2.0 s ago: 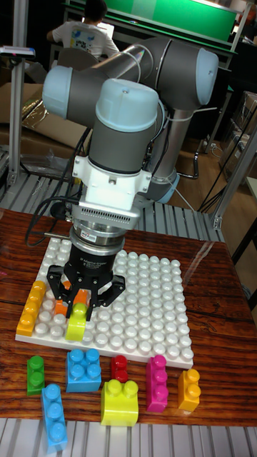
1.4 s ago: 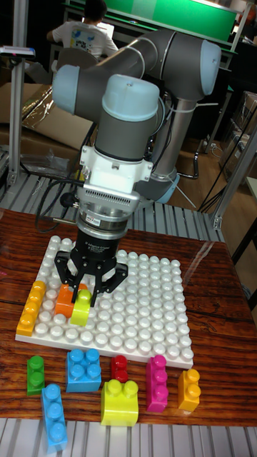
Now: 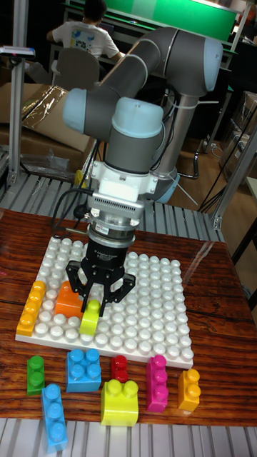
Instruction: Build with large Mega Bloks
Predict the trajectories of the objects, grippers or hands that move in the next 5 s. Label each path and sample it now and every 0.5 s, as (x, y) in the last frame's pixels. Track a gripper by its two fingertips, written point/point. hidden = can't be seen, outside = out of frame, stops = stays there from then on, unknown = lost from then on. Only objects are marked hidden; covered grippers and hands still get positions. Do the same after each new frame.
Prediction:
narrow lime curved block: (90, 318) (90, 320) (90, 322) (91, 324) (92, 326) (91, 329) (91, 332) (91, 331) (92, 329) stops
white studded baseplate: (109, 303) (109, 303) (109, 303) (109, 303) (108, 302) (108, 302) (108, 302) (107, 300) (107, 299) stops
black two-finger gripper: (82, 312)/(101, 316) (83, 314)/(101, 318) (83, 317)/(100, 321) (84, 319)/(101, 322) (84, 321)/(102, 324) (84, 325)/(101, 327) (83, 328)/(101, 330) (84, 326)/(102, 327) (84, 323)/(104, 324) (85, 320)/(106, 320) (71, 325)/(93, 325)

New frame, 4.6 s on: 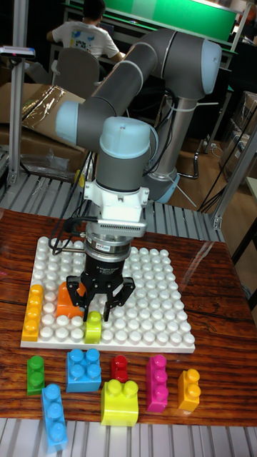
black two-finger gripper: (85, 320)/(106, 320) (68, 326)/(89, 326) (50, 332)/(73, 331) (39, 335)/(62, 335) (30, 337)/(53, 338) (24, 341)/(47, 343) (24, 355)/(47, 356) (24, 369)/(47, 369) (23, 376)/(48, 375) (23, 378)/(48, 378) (23, 380)/(49, 379)

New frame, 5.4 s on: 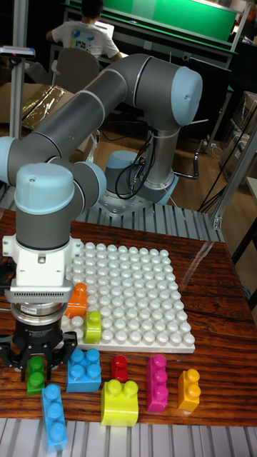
green two-stud block: (36, 375) (35, 376) (35, 373) (35, 368) (36, 362) (47, 352) (66, 336) (81, 324) (87, 318) (94, 312) (98, 309)
black two-finger gripper: (23, 380)/(49, 379) (24, 381)/(46, 381) (24, 379)/(45, 378) (25, 373)/(45, 373) (25, 367)/(46, 368) (36, 356)/(57, 358) (56, 339)/(76, 342) (70, 327)/(90, 330) (77, 320)/(96, 324) (84, 314)/(103, 318) (89, 312)/(107, 315)

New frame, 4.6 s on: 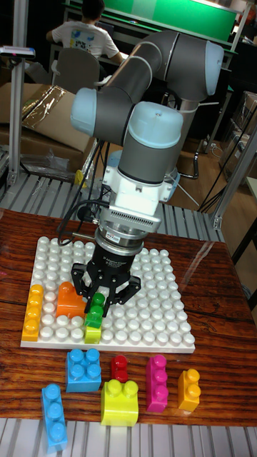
green two-stud block: (96, 310) (99, 308) (102, 303) (107, 291) (108, 291) (107, 294) (107, 297) (106, 299) (105, 301) (104, 303) (104, 303)
black two-finger gripper: (86, 313)/(104, 317) (89, 311)/(108, 314) (93, 306)/(111, 308) (98, 295)/(116, 297) (99, 294)/(116, 296) (99, 297)/(116, 299) (99, 299)/(115, 301) (98, 302)/(114, 304) (97, 304)/(113, 306) (95, 306)/(112, 308) (96, 307)/(112, 308)

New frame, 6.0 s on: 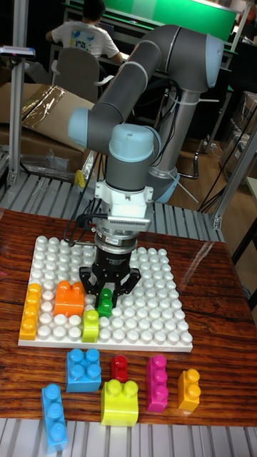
black two-finger gripper: (97, 307)/(114, 308) (94, 306)/(113, 307) (94, 305)/(112, 305) (96, 301)/(111, 301) (98, 297)/(110, 298) (98, 296)/(107, 297) (98, 296)/(103, 297) (99, 299)/(102, 299) (100, 302)/(103, 303) (101, 304)/(104, 304) (101, 299)/(104, 300)

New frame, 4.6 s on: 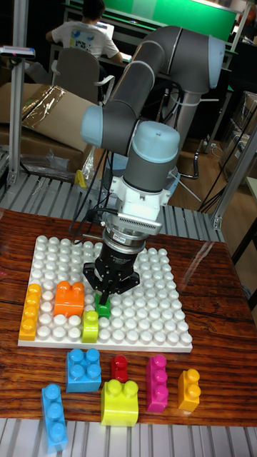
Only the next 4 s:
black two-finger gripper: (101, 304)/(104, 304) (101, 298)/(104, 299) (94, 300)/(102, 301) (81, 308)/(99, 308) (71, 317)/(94, 318) (66, 331)/(87, 331) (65, 337)/(89, 336) (65, 341)/(92, 339) (67, 347)/(98, 344)

